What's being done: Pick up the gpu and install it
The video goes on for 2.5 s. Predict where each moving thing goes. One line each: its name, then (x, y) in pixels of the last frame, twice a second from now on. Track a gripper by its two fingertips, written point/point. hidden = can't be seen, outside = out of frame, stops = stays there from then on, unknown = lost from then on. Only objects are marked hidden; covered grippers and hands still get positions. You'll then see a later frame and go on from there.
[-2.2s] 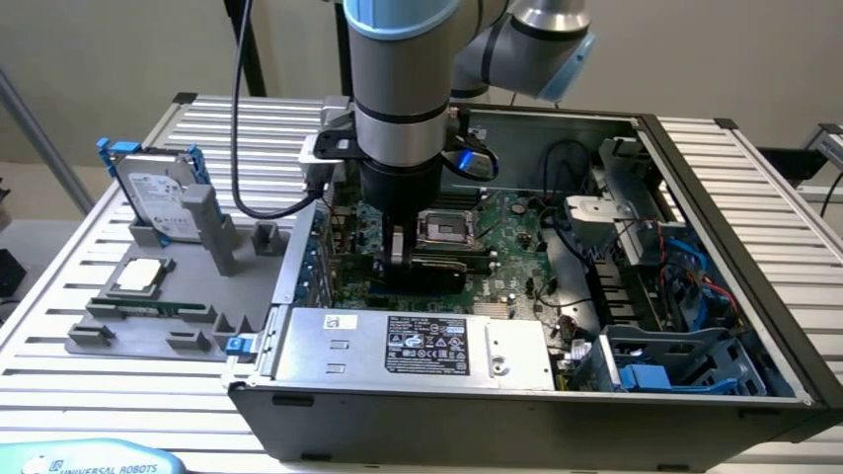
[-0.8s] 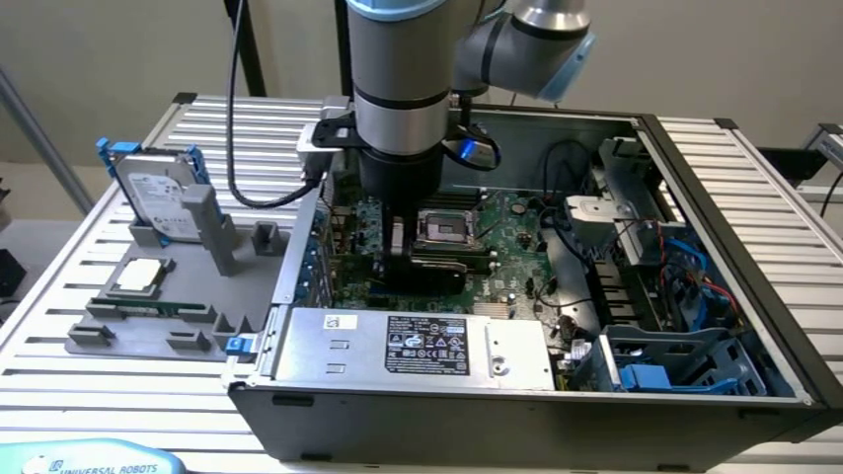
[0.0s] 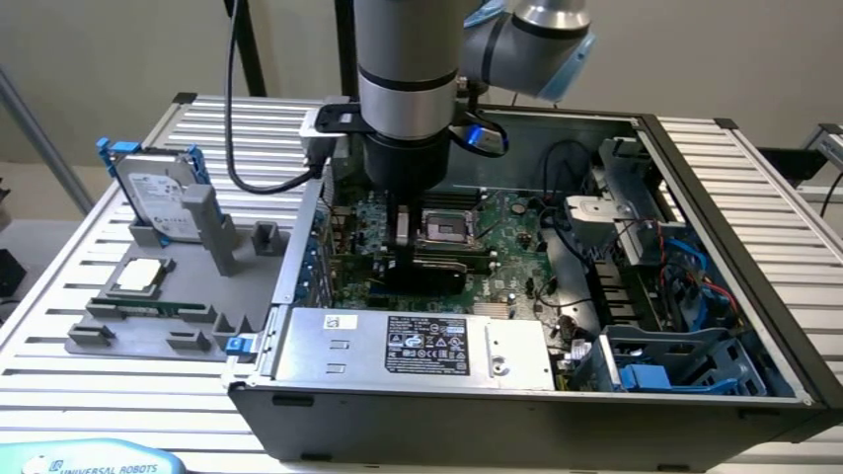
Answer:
gripper: (405, 252)/(405, 261) (420, 256)/(420, 257) (427, 258)/(427, 259) (427, 261)/(427, 262) (428, 257)/(428, 258) (429, 251)/(429, 251)

